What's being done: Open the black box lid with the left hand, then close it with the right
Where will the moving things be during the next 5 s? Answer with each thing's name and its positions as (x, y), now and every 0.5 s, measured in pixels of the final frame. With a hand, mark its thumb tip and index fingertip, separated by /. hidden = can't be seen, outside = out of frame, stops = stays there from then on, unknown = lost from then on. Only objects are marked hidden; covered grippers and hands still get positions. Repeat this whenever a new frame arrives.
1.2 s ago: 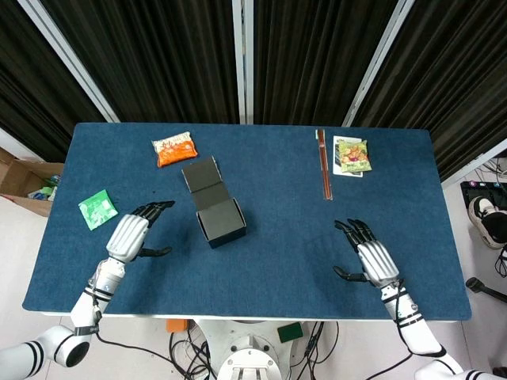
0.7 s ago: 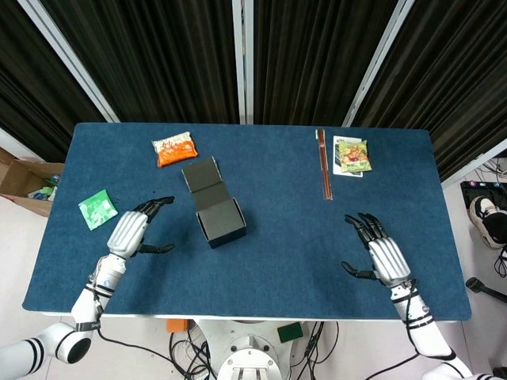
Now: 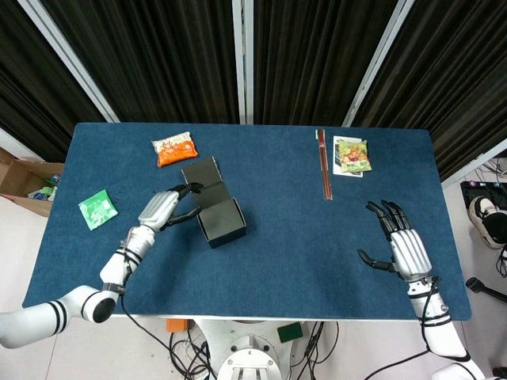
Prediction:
black box with hinged lid: (215, 204) (216, 204) (224, 218) (220, 215) (210, 202) (210, 202) (211, 202) (212, 198) (215, 194) (217, 192) (220, 192)
left robot hand: (200, 208)/(203, 186) (231, 230)/(232, 199) (234, 276)/(232, 236) (226, 282)/(225, 243) (213, 263)/(212, 227) (209, 268)/(203, 221) (216, 271)/(205, 221) (220, 259)/(210, 211) (212, 253)/(202, 203) (205, 253)/(193, 205) (205, 251)/(198, 204)
right robot hand: (358, 250)/(367, 206) (359, 253)/(368, 209) (356, 257)/(364, 214) (355, 261)/(361, 217) (354, 262)/(361, 218) (357, 259)/(365, 214) (361, 257)/(370, 212) (363, 258)/(372, 212) (364, 258)/(373, 213) stops

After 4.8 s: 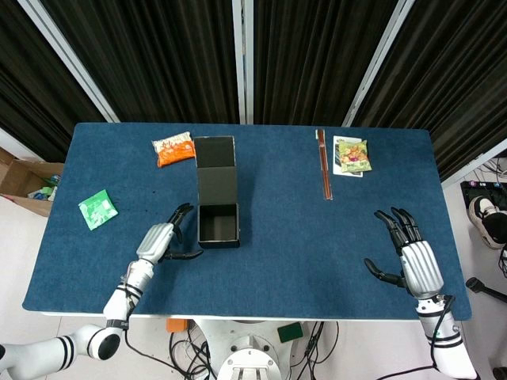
black box with hinged lid: (217, 192) (225, 192) (225, 192) (226, 187) (242, 191) (251, 206) (238, 227) (227, 222) (231, 220) (228, 210) (228, 208)
left robot hand: (203, 251)/(193, 207) (209, 252)/(204, 201) (208, 246)/(205, 196) (213, 238)/(208, 198) (223, 247)/(221, 201) (228, 251)/(231, 204) (217, 241)/(223, 197) (208, 243)/(212, 191) (189, 248)/(181, 197) (185, 242)/(176, 190) (176, 237)/(167, 185)
right robot hand: (365, 259)/(375, 213) (368, 259)/(379, 213) (369, 257)/(381, 212) (364, 255)/(373, 211) (317, 217)/(321, 177) (266, 201)/(265, 158) (228, 222)/(223, 188) (227, 229)/(225, 195) (231, 237)/(219, 196) (234, 225)/(224, 198) (237, 221)/(226, 198)

